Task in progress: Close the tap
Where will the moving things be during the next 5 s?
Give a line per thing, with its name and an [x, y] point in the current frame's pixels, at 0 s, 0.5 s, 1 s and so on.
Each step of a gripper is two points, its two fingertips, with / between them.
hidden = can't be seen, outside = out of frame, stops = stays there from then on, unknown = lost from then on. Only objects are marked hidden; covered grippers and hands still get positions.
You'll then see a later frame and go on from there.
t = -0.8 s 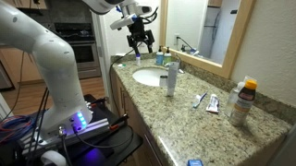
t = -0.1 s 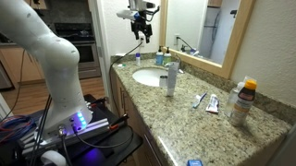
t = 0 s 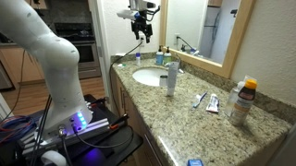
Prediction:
black two-finger gripper: [137, 39]/[148, 43] [147, 39]/[155, 44] [155, 38]/[161, 45] [161, 37]/[166, 44] [166, 37]/[170, 43] [170, 40]/[173, 46] [172, 45]/[176, 51] [172, 51]/[177, 57] [173, 51]/[179, 56] [174, 53]/[179, 58] [175, 55]/[177, 58]

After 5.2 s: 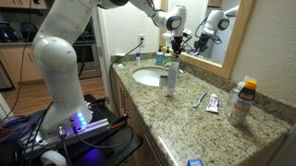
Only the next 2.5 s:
black two-finger gripper: [175, 56]/[177, 58] [174, 57]/[175, 59] [172, 59]/[173, 60] [168, 60]/[171, 62] [164, 54]/[170, 57] [164, 42]/[172, 46]

